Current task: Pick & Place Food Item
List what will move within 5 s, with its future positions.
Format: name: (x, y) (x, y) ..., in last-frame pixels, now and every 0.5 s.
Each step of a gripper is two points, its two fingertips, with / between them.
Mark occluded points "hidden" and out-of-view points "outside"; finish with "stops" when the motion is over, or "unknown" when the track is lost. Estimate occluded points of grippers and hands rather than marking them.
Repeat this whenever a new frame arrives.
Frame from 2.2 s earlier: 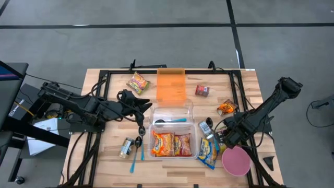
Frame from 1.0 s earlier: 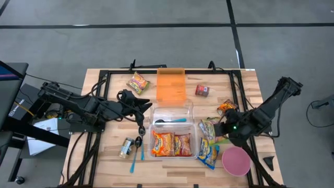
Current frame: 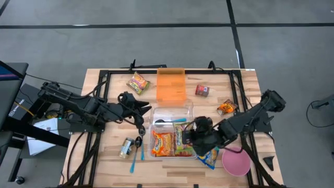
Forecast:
robot's right gripper: (187, 135)/(187, 135) (185, 140)/(185, 140) (185, 137)/(185, 137) (186, 140)/(186, 140) (185, 139)/(188, 139) (194, 139)/(197, 138) (207, 137)/(210, 135) (213, 129)/(216, 126) (216, 132)/(220, 130) (212, 136)/(217, 134) (209, 137)/(216, 133)

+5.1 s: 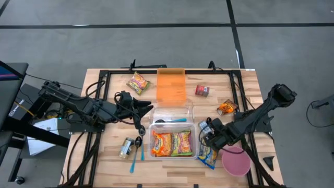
white-capped spice bottle: (206, 130) (206, 130) (207, 129) (210, 125) (204, 119) (195, 117) (185, 118) (178, 119) (176, 120) (176, 121) (174, 115)
robot's left gripper: (152, 103)/(154, 106) (152, 102)/(154, 105) (152, 102)/(154, 105) (152, 102)/(154, 106) (168, 108)/(170, 118) (188, 114)/(186, 126) (185, 120)/(180, 129) (183, 117)/(178, 126) (180, 115)/(175, 124) (180, 117)/(176, 123) (176, 114)/(174, 121)
robot's right gripper: (209, 136)/(216, 132) (206, 139)/(213, 135) (207, 137)/(212, 134) (211, 136)/(216, 132) (206, 127)/(209, 125) (197, 127)/(199, 126) (189, 125)/(192, 124) (179, 125)/(182, 123) (178, 126)/(180, 124) (178, 126)/(180, 124) (178, 129)/(181, 126)

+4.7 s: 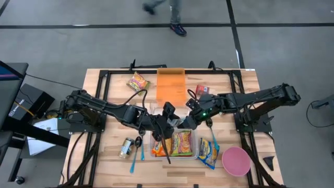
white-capped spice bottle: (176, 122) (173, 111) (172, 107) (174, 114) (179, 120) (180, 120) (180, 119) (180, 119) (180, 109) (181, 100) (180, 85)
robot's left gripper: (179, 116)/(176, 123) (174, 109)/(173, 117) (169, 93)/(170, 99) (176, 111)/(176, 117) (182, 118)/(182, 125) (183, 117)/(182, 125) (183, 117)/(183, 124) (183, 115)/(183, 122) (178, 112)/(180, 126) (160, 113)/(160, 126) (147, 115)/(149, 125)
robot's right gripper: (178, 128)/(180, 125) (181, 130)/(183, 126) (187, 120)/(189, 111) (186, 116)/(187, 106) (183, 121)/(183, 111) (182, 121)/(181, 112) (181, 120)/(181, 111) (181, 119)/(181, 112) (182, 115)/(183, 108) (181, 98)/(184, 92) (179, 81)/(184, 78)

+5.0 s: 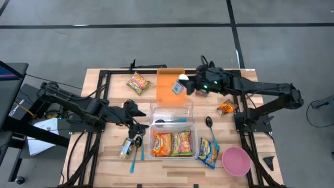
white-capped spice bottle: (180, 85) (177, 66) (177, 69) (177, 73) hidden hidden hidden hidden hidden hidden (177, 77)
robot's left gripper: (147, 115)/(149, 125) (138, 107)/(145, 114) (136, 100)/(144, 106) (136, 100)/(144, 105) (136, 101)/(144, 105) (136, 101)/(144, 105) (136, 101)/(144, 105) (136, 101)/(144, 105) (136, 101)/(144, 105) (136, 102)/(144, 107) (136, 104)/(144, 111)
robot's right gripper: (179, 81)/(184, 78) (173, 62)/(179, 60) (174, 64)/(180, 63) (177, 66)/(183, 66) (176, 69)/(182, 70) (173, 71)/(179, 71) (175, 72)/(180, 72) (172, 72)/(183, 71) (172, 72)/(181, 70) (177, 78)/(186, 75) (182, 98)/(191, 92)

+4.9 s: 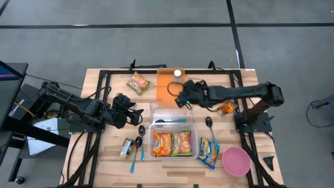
robot's left gripper: (136, 104)/(144, 110) (135, 100)/(142, 105) (131, 96)/(138, 101) (130, 97)/(138, 104) (129, 101)/(136, 107) (130, 101)/(134, 105) (131, 99)/(135, 102) (137, 83)/(141, 86) (154, 83)/(158, 86) (163, 73)/(167, 76) (162, 79)/(166, 82)
robot's right gripper: (180, 93)/(189, 87) (192, 111)/(201, 106) (193, 110)/(202, 104) (194, 104)/(203, 98) stops

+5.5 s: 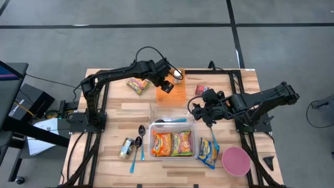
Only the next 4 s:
robot's left gripper: (164, 85)/(168, 87) (167, 82)/(171, 85) (167, 90)/(170, 93) (165, 90)/(169, 93) (163, 91)/(167, 94) (162, 91)/(166, 94) (161, 91)/(166, 94) (161, 91)/(166, 94) (161, 88)/(167, 93)

